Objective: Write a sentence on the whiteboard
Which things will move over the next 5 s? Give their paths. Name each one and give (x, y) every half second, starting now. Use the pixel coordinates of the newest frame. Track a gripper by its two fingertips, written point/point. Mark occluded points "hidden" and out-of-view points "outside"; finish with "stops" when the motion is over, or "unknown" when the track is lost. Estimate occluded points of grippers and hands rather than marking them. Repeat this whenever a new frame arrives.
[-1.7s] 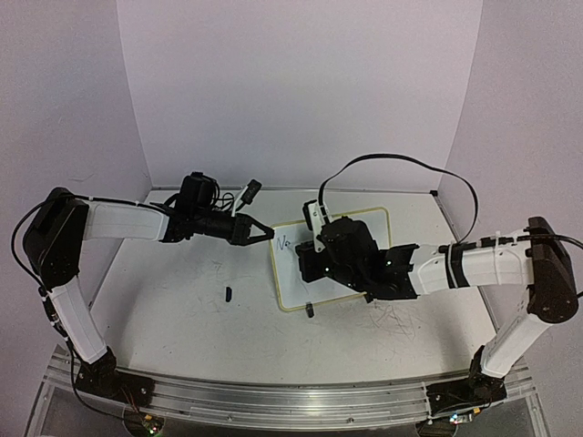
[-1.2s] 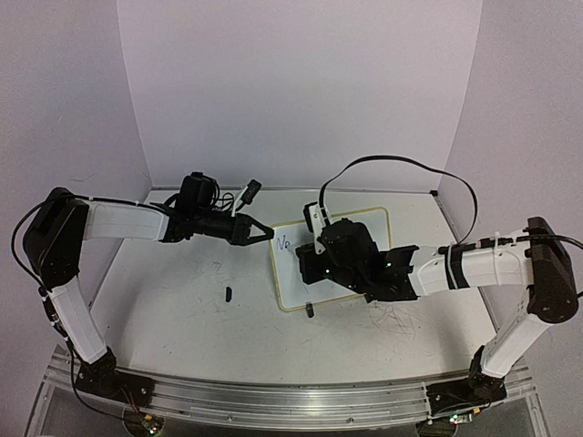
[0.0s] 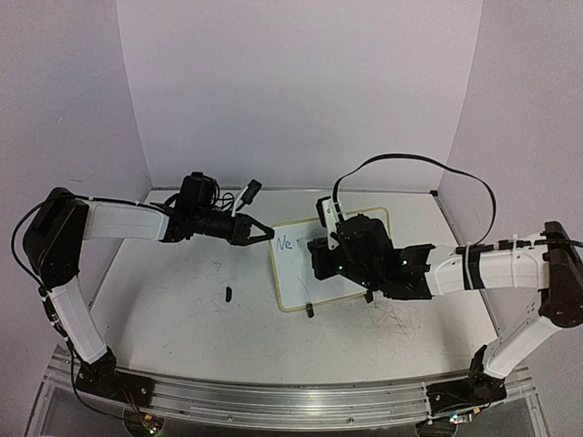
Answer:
whiteboard marker: (310, 245) (305, 246) (303, 246) (305, 250) (306, 252) (307, 246) (309, 251) (311, 250) (312, 245) (316, 245) (321, 247)
robot's right gripper: (310, 245)/(313, 244) (306, 246)/(309, 245) (304, 245)/(307, 244) (307, 250)/(310, 249) (308, 251)/(311, 250) (308, 245)/(312, 244) (311, 249)/(314, 248) (312, 251)/(316, 250) (313, 242)/(317, 241) (323, 242)/(326, 241) (325, 247)/(328, 246)

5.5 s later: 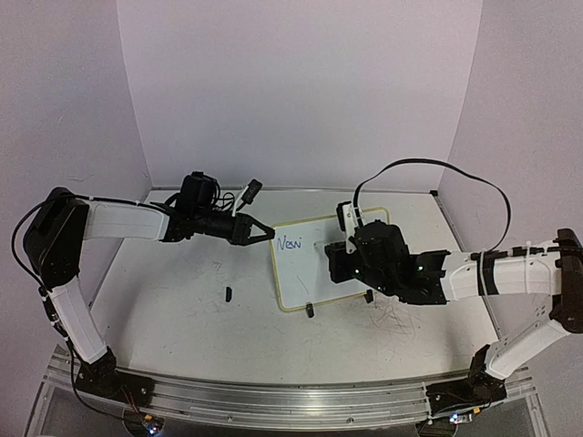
whiteboard marker: (327, 249) (326, 250) (325, 247) (324, 244) (321, 242) (320, 244) (320, 249) (321, 244) (322, 236) (322, 236) (324, 246)
robot's right gripper: (327, 249)/(330, 248) (326, 250)/(329, 249) (326, 246)/(329, 246) (323, 243)/(327, 243) (322, 240)/(326, 240) (320, 243)/(323, 242) (321, 248)/(324, 247) (323, 246)/(326, 245) (324, 232)/(327, 232) (324, 233)/(327, 233) (325, 246)/(328, 245)

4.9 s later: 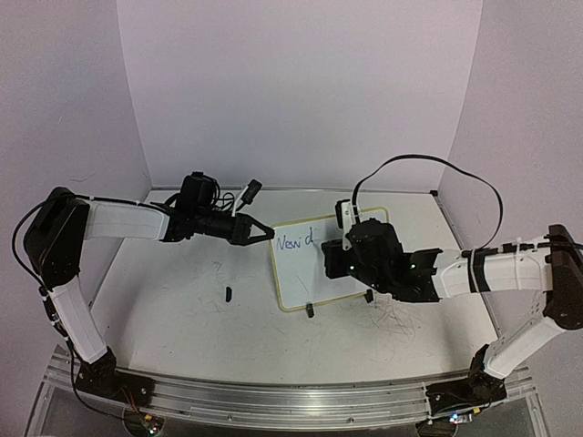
whiteboard marker: (323, 247) (326, 243) (326, 244) (327, 245) (328, 245) (329, 243) (328, 242) (326, 242) (329, 243) (340, 237) (335, 241)
robot's right gripper: (325, 245)/(328, 245) (329, 241)/(332, 241) (328, 243)/(331, 242) (328, 244)/(331, 244) (330, 244)/(334, 243) (331, 243)/(335, 242) (328, 240)/(332, 239) (328, 242)/(331, 241) (329, 244)/(333, 243) (339, 236)/(342, 236) (336, 240)/(339, 240)

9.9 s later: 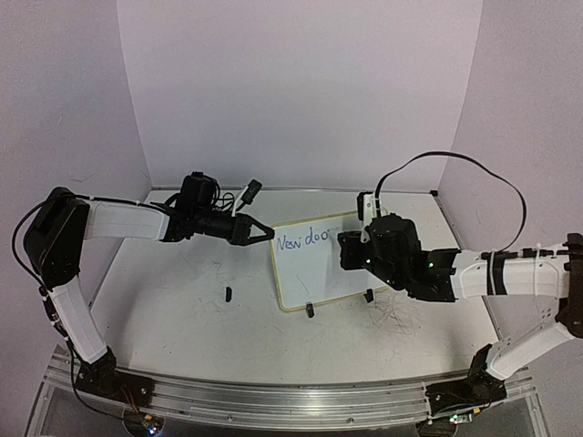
whiteboard marker: (340, 238) (340, 237) (340, 239) (341, 241) (343, 245) (340, 241) (349, 236) (362, 234) (366, 236) (364, 239) (361, 241)
robot's right gripper: (341, 236)/(344, 236) (341, 236)/(344, 236) (341, 238)/(344, 238) (343, 241)/(346, 241) (344, 244)/(347, 244) (342, 239)/(345, 239) (344, 236)/(347, 237) (367, 232)/(371, 232) (367, 234)/(371, 234) (364, 241)/(368, 241) (365, 241)/(368, 240)

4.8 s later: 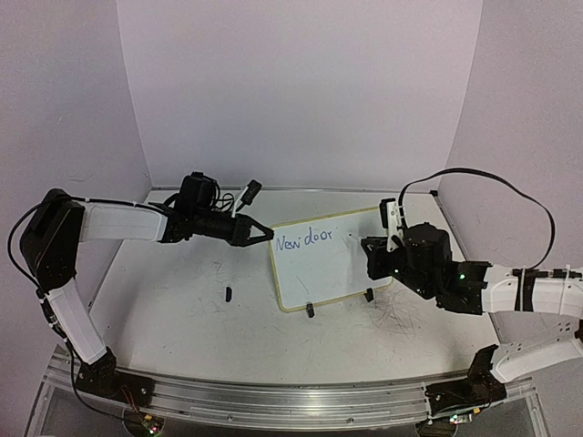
whiteboard marker: (363, 241) (359, 240) (356, 239) (354, 237) (351, 235) (348, 235) (347, 235) (345, 236) (345, 240) (348, 242) (347, 244)
robot's right gripper: (364, 241)/(367, 241) (365, 241)/(368, 240) (360, 237)/(364, 236) (357, 236)/(360, 235) (351, 236)/(354, 235) (348, 235)/(352, 234) (348, 234)/(351, 234) (346, 234)/(349, 234) (347, 238)/(350, 238) (350, 240)/(353, 240) (349, 247)/(352, 247)

